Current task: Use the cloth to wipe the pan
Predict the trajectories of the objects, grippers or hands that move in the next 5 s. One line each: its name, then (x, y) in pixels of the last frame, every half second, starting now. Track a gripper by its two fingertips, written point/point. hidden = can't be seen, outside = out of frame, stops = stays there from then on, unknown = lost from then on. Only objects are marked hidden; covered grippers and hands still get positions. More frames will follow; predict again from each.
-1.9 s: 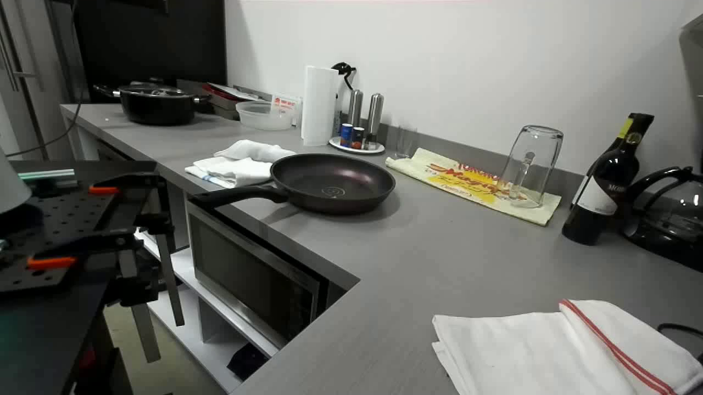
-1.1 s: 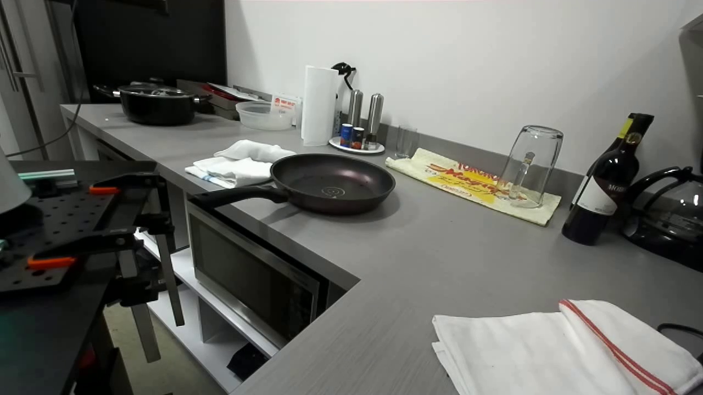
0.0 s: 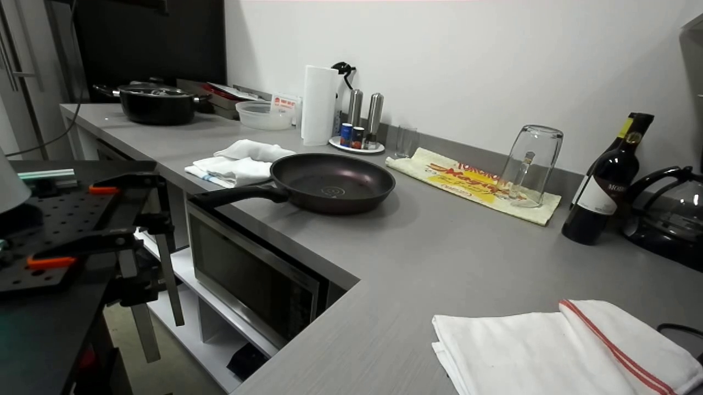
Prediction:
gripper: outside (238, 72)/(223, 51) (269, 114)/(258, 94) (282, 123)/(267, 107) (274, 125)/(256, 112) (280, 138)/(264, 126) (275, 146)/(262, 134) (275, 147)/(262, 135) (265, 161)/(254, 148) (258, 160)/(249, 149) (254, 159)/(252, 156)

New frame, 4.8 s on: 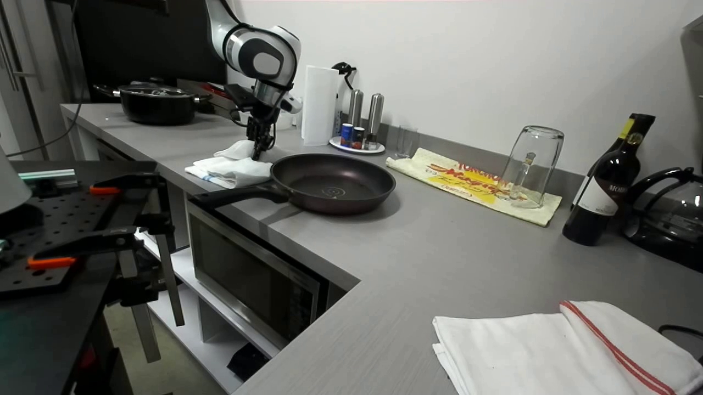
small white cloth: (254, 153) (259, 146) (268, 127) (300, 105) (335, 116) (353, 145) (366, 175) (374, 179) (365, 184) stops
gripper: (255, 160)/(250, 154) (256, 157)/(254, 154) (265, 126)/(264, 124) (297, 99)/(295, 97) (335, 111)/(332, 108) (350, 149)/(347, 146) (363, 179)/(360, 177) (372, 188)/(368, 186) (358, 196)/(354, 195) (353, 200)/(349, 200) (356, 203)/(352, 203)

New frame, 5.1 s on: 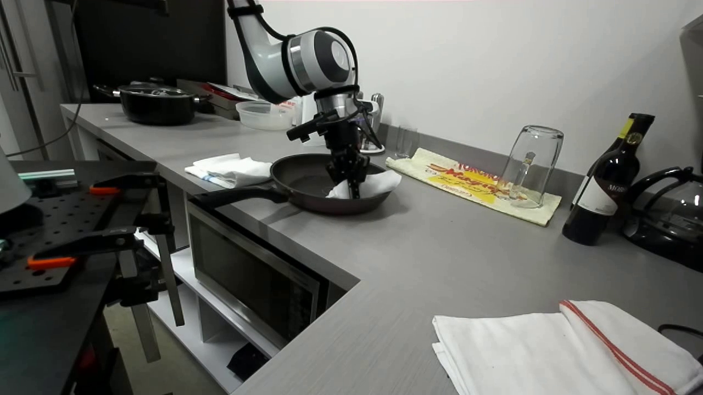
small white cloth: (365, 187) (359, 186) (341, 184) (325, 176) (314, 171) (306, 162) (309, 149) (301, 118) (270, 114) (242, 115) (242, 129)
gripper: (356, 203)/(351, 203) (347, 205)/(344, 204) (334, 194)/(332, 192) (316, 183)/(315, 181) (302, 175)/(302, 173) (295, 165)/(295, 163) (299, 150)/(299, 147) (301, 117)/(300, 115) (268, 101)/(266, 99) (241, 113)/(239, 110) (241, 128)/(238, 125)

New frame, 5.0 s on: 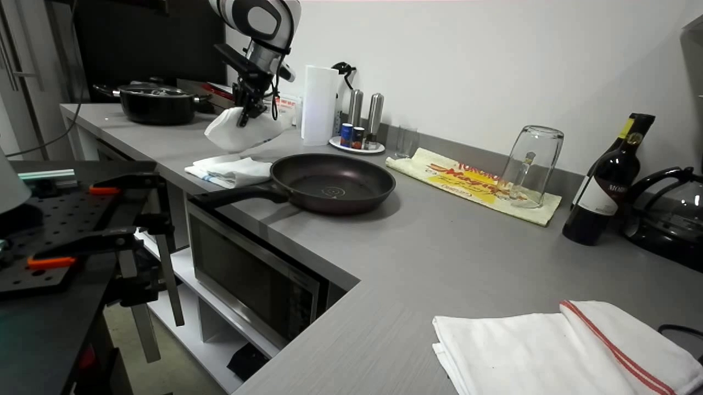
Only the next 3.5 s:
small white cloth: (242, 129) (261, 137) (269, 148) (268, 154) (267, 160) stops
gripper: (241, 128)/(238, 125) (259, 135)/(256, 133) (278, 138)/(270, 131) (281, 136)/(265, 120) (283, 120)/(267, 104) (250, 80)/(234, 66) outside unknown

